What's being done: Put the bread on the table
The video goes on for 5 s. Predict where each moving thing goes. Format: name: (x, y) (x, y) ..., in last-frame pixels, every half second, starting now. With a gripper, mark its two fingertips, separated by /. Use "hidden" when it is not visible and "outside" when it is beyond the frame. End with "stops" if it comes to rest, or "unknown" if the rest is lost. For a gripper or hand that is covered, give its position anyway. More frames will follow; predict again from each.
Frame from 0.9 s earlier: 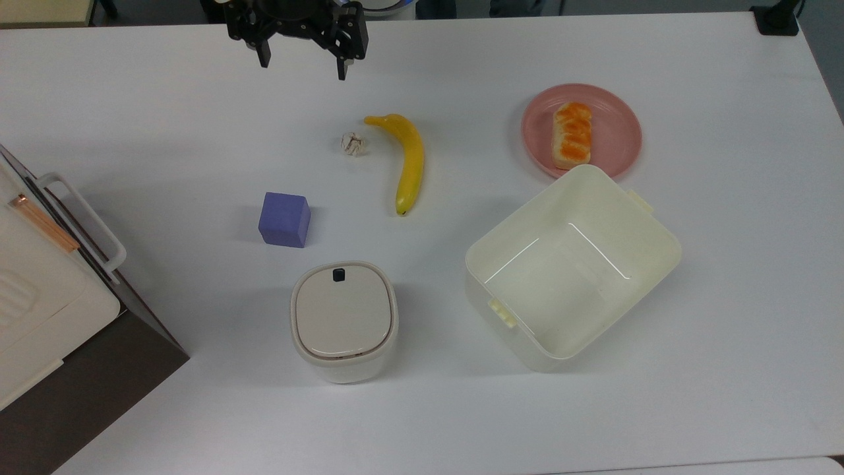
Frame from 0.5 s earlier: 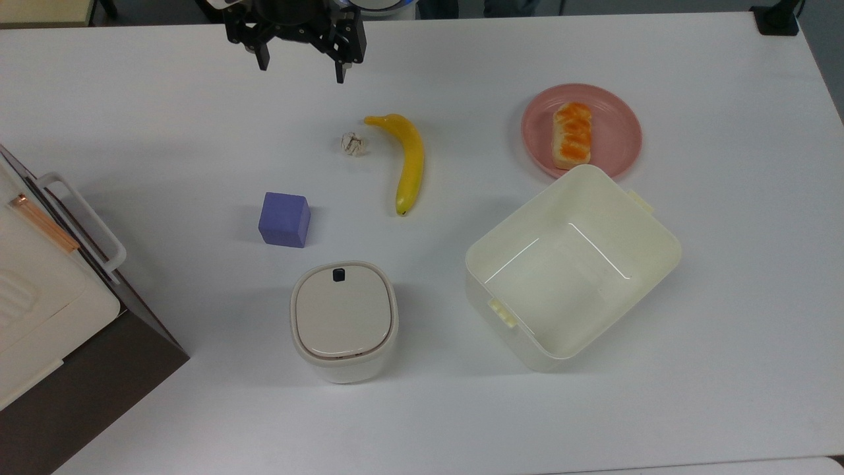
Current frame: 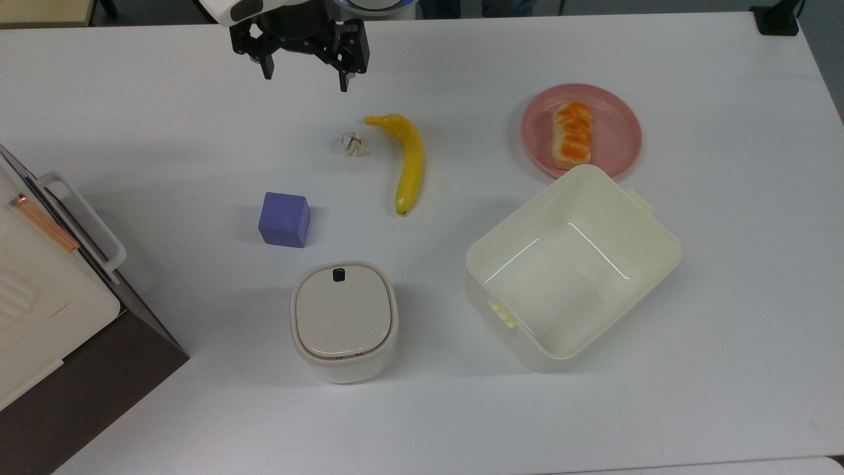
golden bread roll: (571, 135) (571, 135) (571, 135) (571, 135) (571, 135) (572, 135) (575, 137) (562, 140) (550, 143) stops
black robot gripper: (268, 78)/(344, 91) (272, 80)/(348, 91) (295, 92)/(368, 100) (397, 115)/(467, 113) (514, 121)/(580, 119) (564, 130)/(620, 130) (569, 138)/(606, 142) (573, 146)/(585, 147) (510, 153)/(519, 153) (492, 147)/(532, 144) (505, 143)/(564, 139)

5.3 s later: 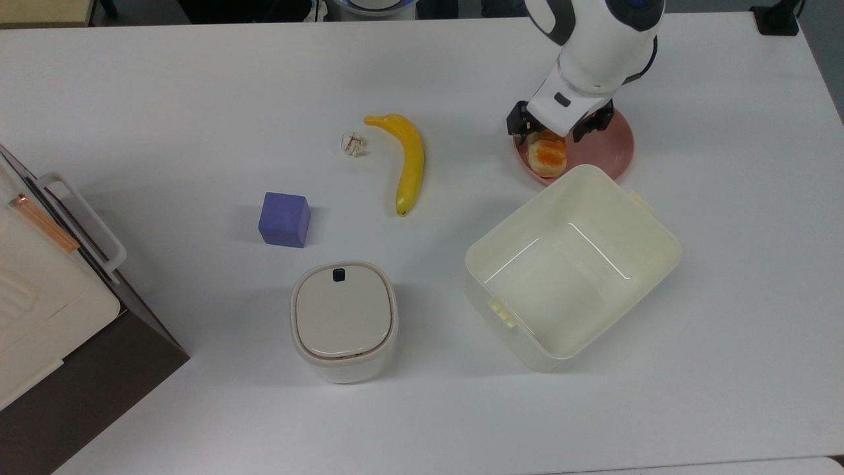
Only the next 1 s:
golden bread roll: (547, 144) (545, 141) (489, 158)
black robot gripper: (518, 145)/(576, 141) (528, 146)/(565, 143) (469, 157)/(511, 155)

